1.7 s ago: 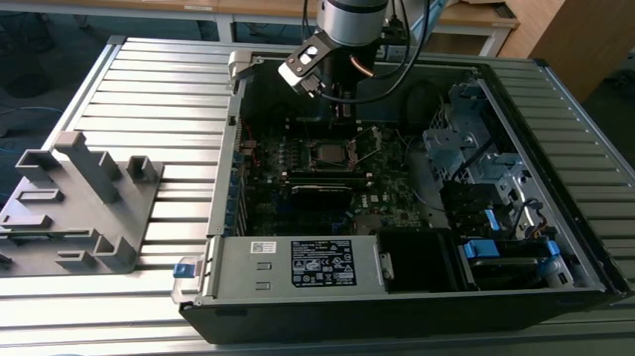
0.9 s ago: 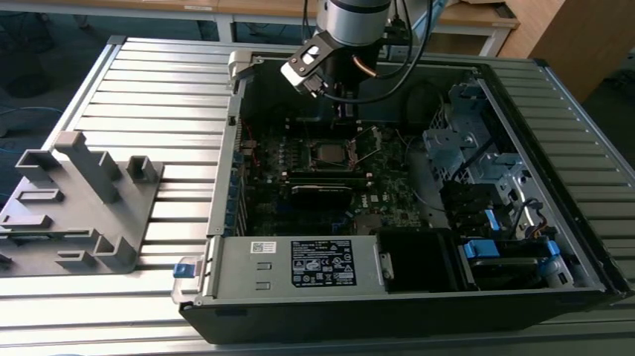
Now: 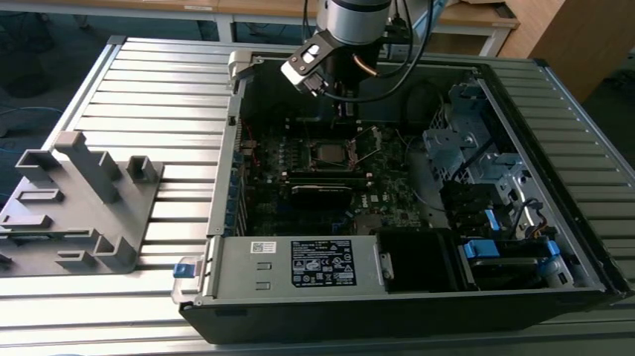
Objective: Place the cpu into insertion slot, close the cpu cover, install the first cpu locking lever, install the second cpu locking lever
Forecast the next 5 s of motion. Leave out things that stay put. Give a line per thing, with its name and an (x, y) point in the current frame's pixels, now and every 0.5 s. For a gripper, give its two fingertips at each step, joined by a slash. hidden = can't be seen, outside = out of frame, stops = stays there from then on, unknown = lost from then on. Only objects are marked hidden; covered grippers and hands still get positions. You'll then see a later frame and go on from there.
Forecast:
gripper: (341, 131)/(341, 131) (342, 131)/(342, 131) (342, 131)/(342, 131) (342, 131)/(342, 130) (342, 130)/(342, 129) (342, 130)/(342, 129) (344, 129)/(344, 129) (349, 129)/(349, 129) (354, 129)/(354, 129) (355, 129)/(355, 129) (359, 129)/(359, 129)

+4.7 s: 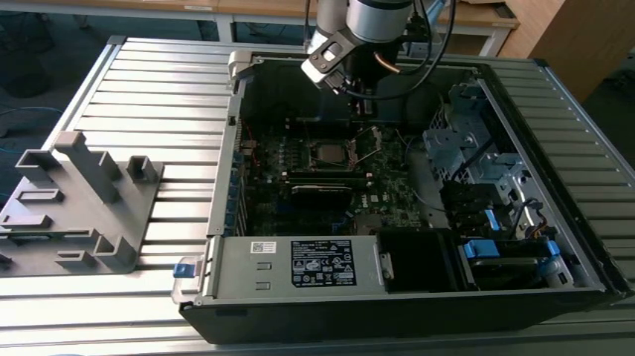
gripper: (355, 129)/(355, 129) (362, 129)/(362, 129) (372, 129)/(372, 129) (378, 129)/(378, 129) (379, 129)/(379, 129) (379, 129)/(379, 129) (380, 129)/(380, 129) (380, 129)/(380, 129) (381, 129)/(381, 129) (385, 129)/(385, 128) (388, 129)/(388, 128)

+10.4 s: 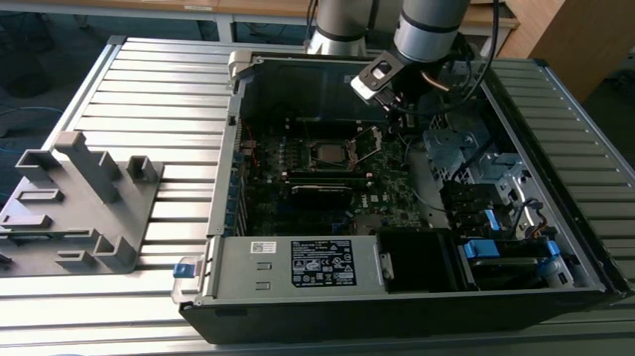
gripper: (390, 137)/(390, 137) (389, 138)/(389, 138) (389, 138)/(389, 138) (386, 138)/(386, 138) (380, 139)/(380, 138) (374, 139)/(374, 139) (370, 139)/(370, 139) stops

